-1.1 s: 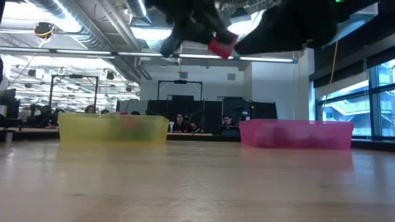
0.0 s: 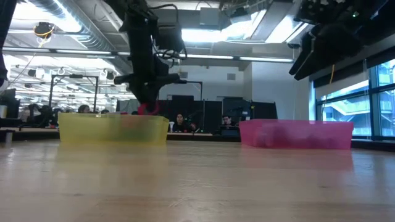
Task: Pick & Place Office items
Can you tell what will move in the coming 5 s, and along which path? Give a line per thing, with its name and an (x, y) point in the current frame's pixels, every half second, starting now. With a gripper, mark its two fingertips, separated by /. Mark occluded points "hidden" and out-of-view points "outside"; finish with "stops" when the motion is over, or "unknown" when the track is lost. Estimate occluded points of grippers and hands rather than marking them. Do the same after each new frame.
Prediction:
red tape roll: (149, 110) (145, 117) (147, 133) stops
robot's left gripper: (149, 110)/(152, 111) (145, 116)/(148, 117) (143, 114)/(150, 115) (144, 53)/(152, 52) (110, 28)/(118, 26) (102, 25)/(110, 23) (95, 32)/(103, 28) (97, 28)/(103, 24) (96, 9)/outside (103, 1)/outside (96, 7)/outside
robot's right gripper: (297, 79)/(291, 74) (297, 79)/(291, 74) (296, 78)/(292, 74) (307, 62)/(304, 63) (310, 67)/(307, 73) (306, 77)/(301, 87) (310, 81)/(301, 93) (313, 97)/(305, 104) (326, 98)/(309, 107) (328, 103)/(310, 110) (329, 105)/(310, 109)

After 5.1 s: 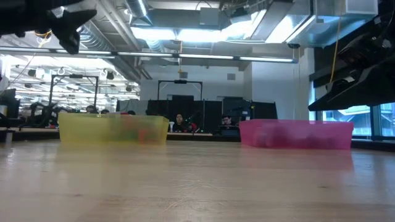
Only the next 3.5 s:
robot's left gripper: (96, 10)/outside (103, 43)/(99, 32) (104, 58)/(106, 52) stops

